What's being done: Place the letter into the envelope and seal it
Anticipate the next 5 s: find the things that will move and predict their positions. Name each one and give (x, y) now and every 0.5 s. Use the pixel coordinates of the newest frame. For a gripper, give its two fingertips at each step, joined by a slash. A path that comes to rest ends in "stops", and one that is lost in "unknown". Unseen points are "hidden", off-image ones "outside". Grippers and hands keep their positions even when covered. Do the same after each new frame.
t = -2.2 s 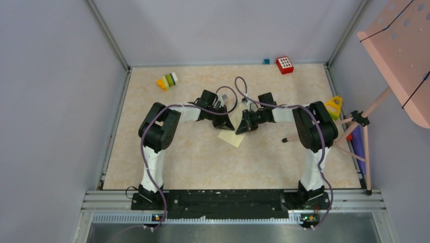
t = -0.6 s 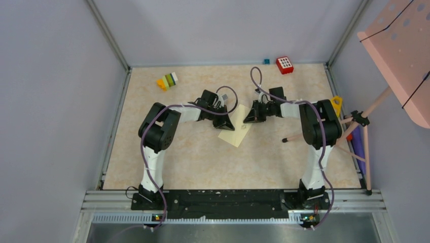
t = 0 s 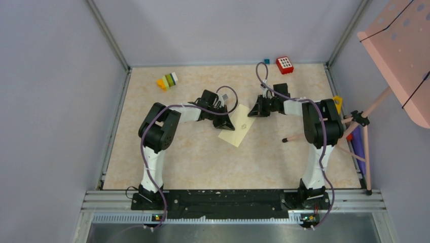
robot's right gripper: (249, 115)/(249, 115) (248, 115)/(248, 115) (240, 122)/(240, 122) (237, 124)/(237, 124) (237, 129)/(237, 129) (236, 133)/(236, 133) (235, 136)/(236, 136) (235, 139)/(236, 139) (237, 136)/(237, 136) (243, 123)/(244, 123) (249, 117)/(249, 117)

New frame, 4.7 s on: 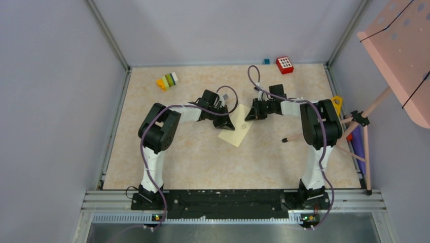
robot's left gripper: (234, 129)/(234, 129) (234, 129)/(234, 129) (234, 129)/(234, 129) (234, 129)/(234, 129) (234, 129)/(234, 129) (230, 129)/(236, 127) (211, 125)/(220, 125) (218, 129)/(226, 129) (235, 141)/(241, 142) (247, 141)/(253, 141) (252, 131)/(260, 132)
robot's right gripper: (246, 120)/(246, 120) (251, 114)/(251, 114) (251, 115)/(251, 115) (241, 120)/(241, 120) (238, 124)/(238, 124) (250, 99)/(257, 95) (252, 119)/(261, 115) (247, 126)/(256, 126) (234, 104)/(242, 105) (267, 85)/(277, 86) (274, 91)/(285, 89)

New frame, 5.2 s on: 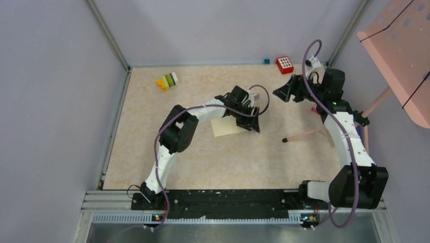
green and white glue stick: hidden (185, 117) (185, 117) (185, 117) (184, 117) (200, 126) (216, 135) (230, 143) (231, 144) (232, 145) (232, 148)
robot's left gripper: (250, 130)/(259, 131) (215, 117)/(224, 121) (178, 114)/(190, 117) (179, 117)/(187, 118) (183, 119)/(185, 119) (198, 119)/(200, 120) (224, 140)/(224, 141) (225, 147)/(225, 148) (227, 147)/(226, 148) stops
robot's right gripper: (274, 92)/(285, 89) (271, 91)/(281, 87) (252, 103)/(261, 96) (252, 106)/(261, 98) (252, 105)/(261, 98) (251, 122)/(255, 108) (252, 140)/(250, 121) (246, 147)/(243, 132) (241, 149)/(238, 138) (238, 148)/(236, 141) (237, 147)/(236, 144)

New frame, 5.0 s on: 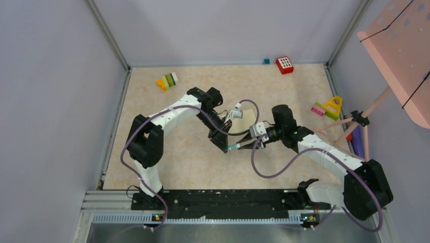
green and white glue stick: (232, 148) (230, 143) (229, 139) (229, 136) stops
robot's left gripper: (227, 150)/(227, 151) (225, 144)/(225, 146) (221, 132)/(224, 138) (228, 129)/(227, 133) (231, 134)/(230, 136) stops
robot's right gripper: (237, 147)/(236, 144) (234, 142)/(234, 139) (234, 137)/(234, 135) (236, 136)/(235, 134) (237, 134)/(237, 132) (237, 136)/(237, 134) (237, 136)/(237, 133) (238, 137)/(237, 131) (244, 134)/(244, 123) (239, 138)/(238, 129) (238, 135)/(237, 131)

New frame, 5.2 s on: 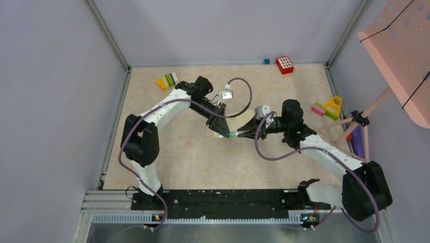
robot's right gripper: (237, 134)/(237, 131) (236, 127)/(236, 126) (241, 125)/(241, 120) (243, 141)/(242, 128) (240, 141)/(239, 130) (237, 137)/(235, 128) (236, 126)/(236, 125) (235, 125)/(236, 125) (235, 126)/(235, 127) (235, 128)/(235, 129) (236, 132)/(236, 131)

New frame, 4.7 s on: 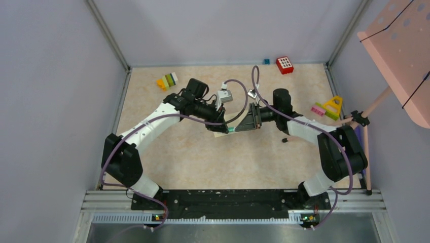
robot's left gripper: (228, 129)/(228, 131) (230, 135)/(231, 136) (230, 137)/(230, 138) (226, 127)/(227, 129) (229, 131)/(230, 134) (228, 132)/(230, 135) (229, 132)/(230, 135) (231, 138)/(232, 139) (231, 139)/(231, 140) (226, 129)/(227, 131) (229, 131)/(230, 134)
robot's right gripper: (235, 130)/(235, 130) (237, 134)/(236, 132) (238, 142)/(237, 129) (242, 121)/(242, 118) (241, 122)/(241, 124) (236, 130)/(236, 131) (236, 131)/(236, 131) (238, 136)/(238, 134) (242, 146)/(240, 134) (239, 129)/(240, 127) (238, 127)/(239, 129)

